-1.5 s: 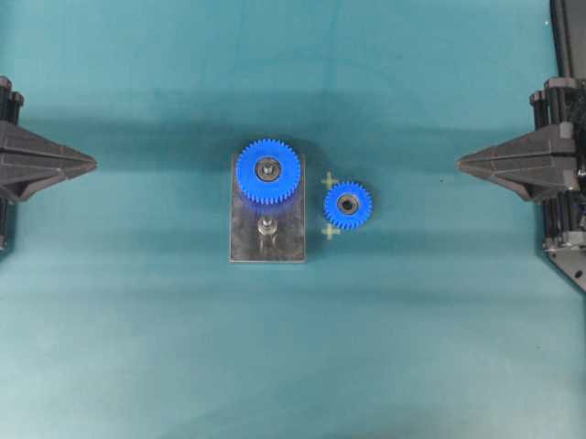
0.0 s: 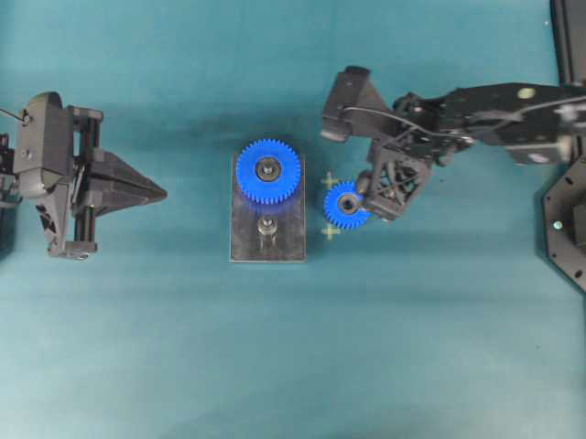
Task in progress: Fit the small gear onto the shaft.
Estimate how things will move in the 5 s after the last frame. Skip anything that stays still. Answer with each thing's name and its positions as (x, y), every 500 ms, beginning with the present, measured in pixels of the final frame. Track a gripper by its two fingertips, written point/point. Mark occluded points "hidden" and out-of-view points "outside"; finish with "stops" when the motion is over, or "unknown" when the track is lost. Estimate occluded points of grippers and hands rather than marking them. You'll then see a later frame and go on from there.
small blue gear: (348, 205) (350, 207) (353, 208) (351, 209) (332, 207) (310, 209) (280, 219) (267, 222) stops
robot's right gripper: (357, 198)/(373, 155) (345, 200)/(362, 155) (352, 209)/(368, 164) (357, 210)/(371, 170) (347, 197)/(353, 179) (297, 200)/(303, 180) (271, 214)/(276, 194) (270, 213)/(275, 193) (269, 215)/(276, 187) (269, 214)/(280, 175) (274, 201)/(279, 185)

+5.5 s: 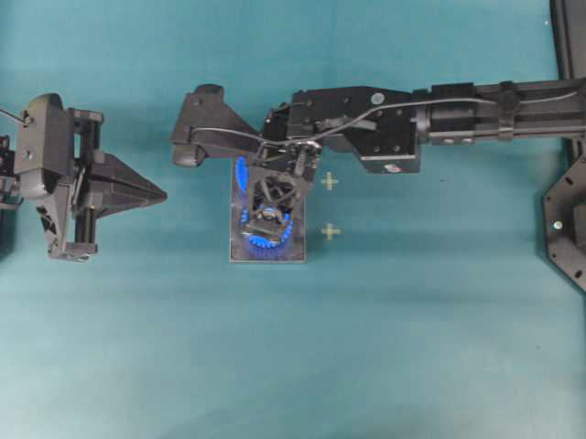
robot's right gripper: (265, 200)/(268, 191) (271, 203)/(274, 195) (310, 218)/(312, 212) (295, 208)/(297, 202) (264, 203)/(267, 197) (279, 213)/(281, 207) (263, 193)/(266, 187) (292, 214)/(294, 208) (294, 230)/(297, 222) (259, 241)/(278, 204) (266, 246)/(283, 209)

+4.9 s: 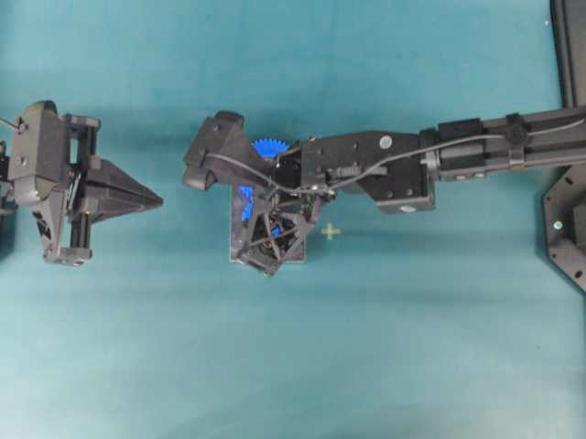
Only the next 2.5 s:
robot's right gripper: (265, 247)/(282, 210) (289, 223)/(306, 181) (346, 223)/(359, 183) (370, 217)/(380, 176) (373, 216)/(382, 175) (376, 215)/(385, 175)

